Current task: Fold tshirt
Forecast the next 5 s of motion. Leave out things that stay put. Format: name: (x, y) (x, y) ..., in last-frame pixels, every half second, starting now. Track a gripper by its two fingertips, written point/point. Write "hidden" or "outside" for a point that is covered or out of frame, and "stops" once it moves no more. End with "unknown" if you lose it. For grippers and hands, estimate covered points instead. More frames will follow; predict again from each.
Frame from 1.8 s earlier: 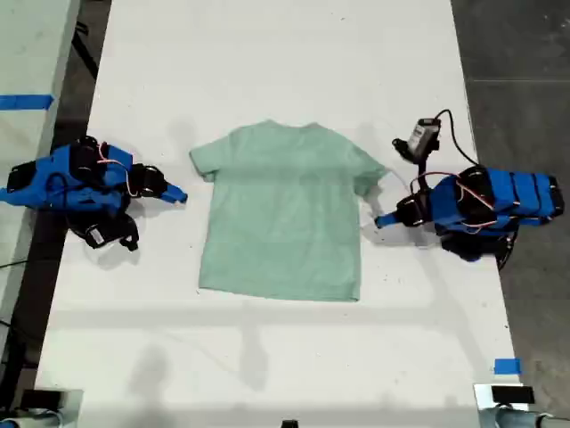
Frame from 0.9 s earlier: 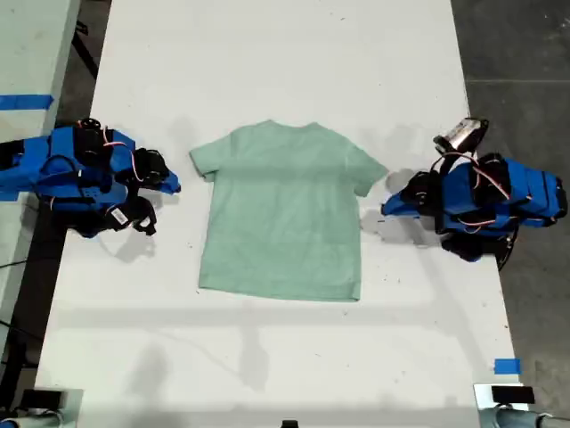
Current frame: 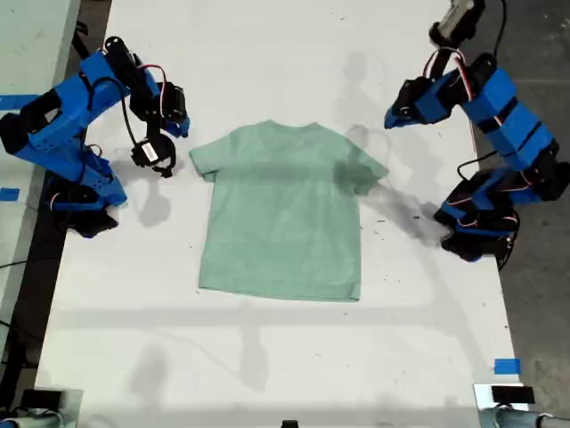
left gripper: (186, 135)/(180, 136) (186, 135)/(180, 136) (187, 135)/(181, 137) (188, 136)/(182, 137) (189, 136)/(182, 137) (190, 136)/(183, 137) (190, 137)/(184, 139) (228, 137)/(194, 142) (232, 145)/(208, 148) (238, 152)/(223, 152) (262, 154)/(240, 154)
right gripper: (386, 123)/(388, 128) (361, 143)/(392, 150) (369, 159)/(384, 164) (373, 167)/(377, 169) (350, 156)/(354, 159) (295, 156)/(308, 160) (275, 152)/(307, 159) (296, 156)/(332, 163) (309, 161)/(343, 168) (316, 164)/(349, 171) (320, 165)/(352, 173)

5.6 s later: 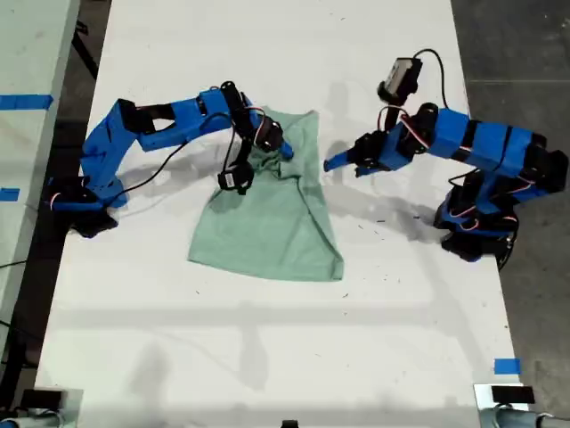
left gripper: (290, 157)/(260, 156) (245, 168)/(213, 164) (207, 192)/(174, 187) (195, 206)/(162, 201) (197, 207)/(164, 203) (196, 211)/(164, 206) (197, 211)/(165, 208) (202, 212)/(169, 208) (206, 213)/(173, 208) (211, 214)/(179, 209) (213, 216)/(191, 212)
right gripper: (324, 167)/(356, 175) (346, 180)/(377, 190) (359, 204)/(391, 213) (342, 228)/(375, 233) (324, 247)/(347, 249) (341, 253)/(347, 255) (321, 254)/(325, 256) (308, 251)/(323, 252) (300, 248)/(327, 248) (294, 245)/(330, 244) (298, 245)/(334, 245)

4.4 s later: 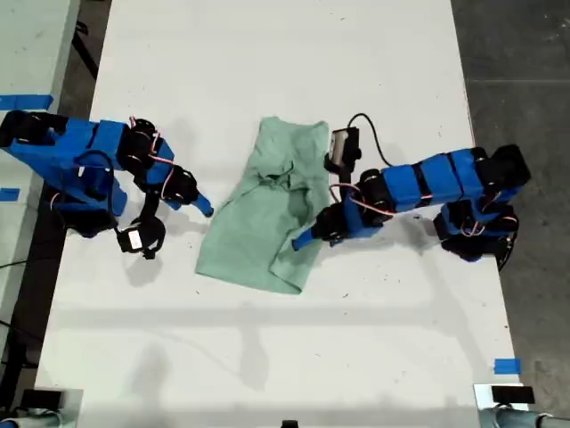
left gripper: (210, 214)/(176, 209) (212, 215)/(188, 212) (215, 217)/(201, 215) (215, 218)/(207, 218) (206, 223)/(188, 221) (198, 227)/(170, 223) (197, 233)/(162, 226) (230, 244)/(198, 238) (240, 250)/(224, 247) (246, 261)/(240, 259) (253, 249)/(247, 247)
right gripper: (293, 245)/(330, 244) (297, 245)/(333, 245) (301, 245)/(337, 245) (307, 245)/(342, 246) (321, 248)/(355, 250) (334, 251)/(367, 254) (335, 255)/(368, 258) (281, 270)/(313, 266) (262, 274)/(277, 273) (281, 282)/(285, 283) (294, 264)/(298, 266)

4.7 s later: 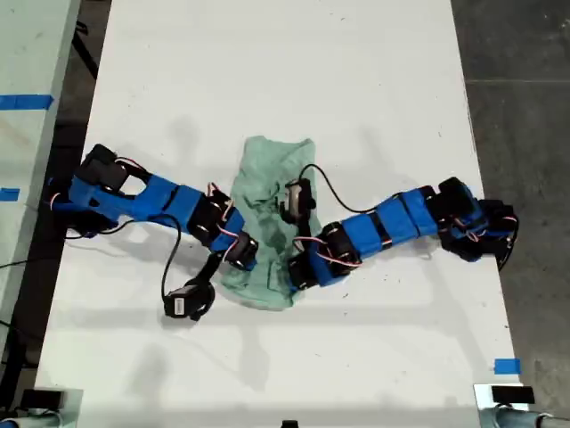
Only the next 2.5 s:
mint green t-shirt: (270, 223) (270, 210) (270, 197) (269, 186) (265, 180) (262, 176)
left gripper: (251, 267)/(246, 266) (254, 236)/(248, 235) (256, 204)/(250, 203) (255, 176)/(247, 175) (239, 159)/(221, 157) (226, 146)/(200, 143)
right gripper: (291, 288)/(296, 289) (295, 249)/(300, 250) (299, 209)/(304, 211) (307, 177)/(313, 180) (326, 177)/(341, 180) (342, 177)/(364, 180)

